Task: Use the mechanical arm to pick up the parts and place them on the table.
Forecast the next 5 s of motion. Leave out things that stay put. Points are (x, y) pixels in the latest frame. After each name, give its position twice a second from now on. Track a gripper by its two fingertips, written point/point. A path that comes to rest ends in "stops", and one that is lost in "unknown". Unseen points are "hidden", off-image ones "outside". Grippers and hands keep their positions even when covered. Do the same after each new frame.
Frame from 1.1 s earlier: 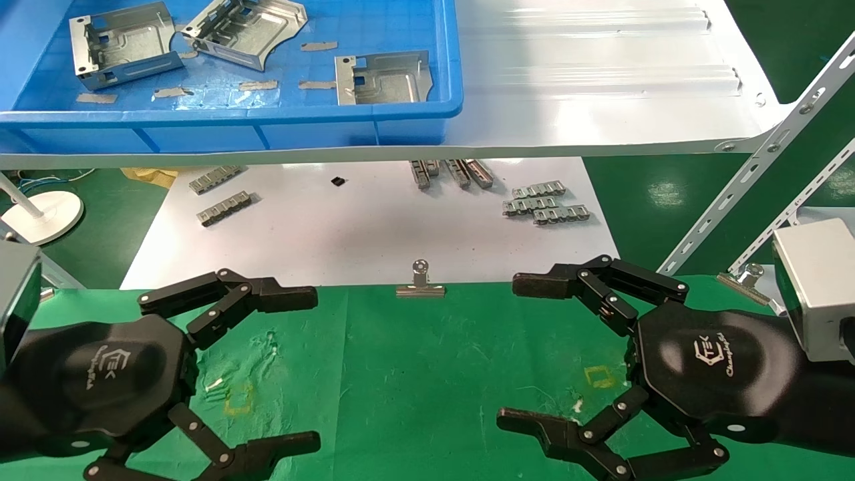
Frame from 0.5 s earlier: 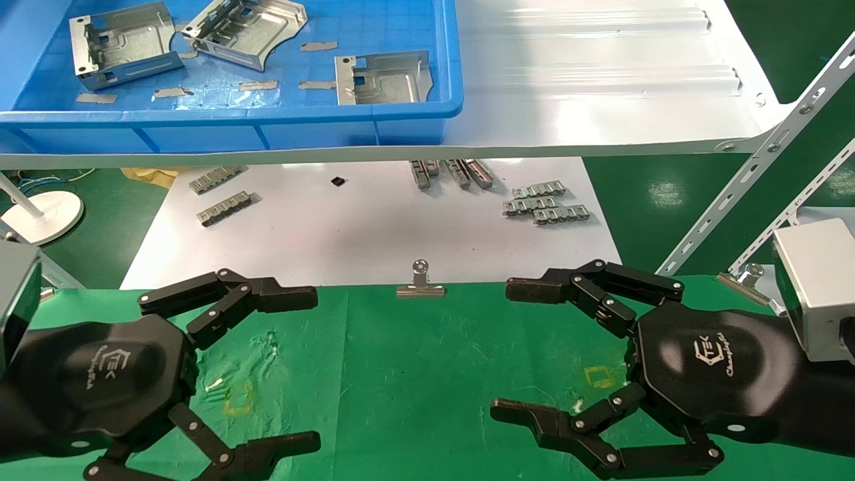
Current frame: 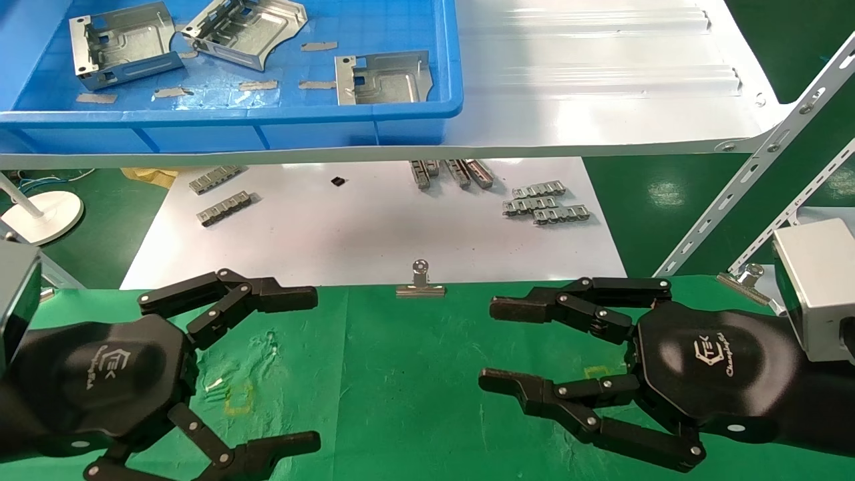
silver metal bracket: (246, 28) (246, 28) (246, 28) (246, 28) (246, 28) (246, 28) (246, 28) (244, 24) (255, 29) (256, 83) (257, 136)
robot's left gripper: (302, 436)/(301, 316) (302, 436)/(301, 316) (301, 381)/(295, 266) (308, 105)/(270, 29) outside (246, 6)/outside (245, 21)/outside (241, 19)/(209, 4) outside outside (256, 10)/outside
robot's right gripper: (488, 387)/(495, 306) (482, 357)/(485, 329) (482, 346)/(483, 339) stops

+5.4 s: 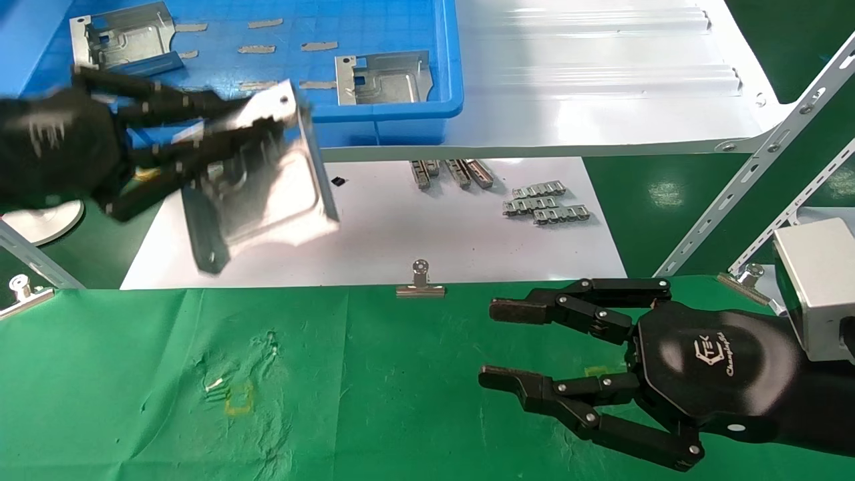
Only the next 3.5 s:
silver metal bracket: (258, 179) (252, 249) (246, 320) (240, 390) stops
robot's left gripper: (258, 155)/(254, 142) (269, 326)/(268, 316) (253, 361)/(253, 352) (249, 355)/(249, 341) (245, 339)/(238, 305) (247, 348)/(235, 291) (263, 343)/(248, 274) (279, 346)/(265, 269)
robot's right gripper: (483, 366)/(487, 322) (493, 399)/(501, 297) (502, 417)/(510, 287) stops

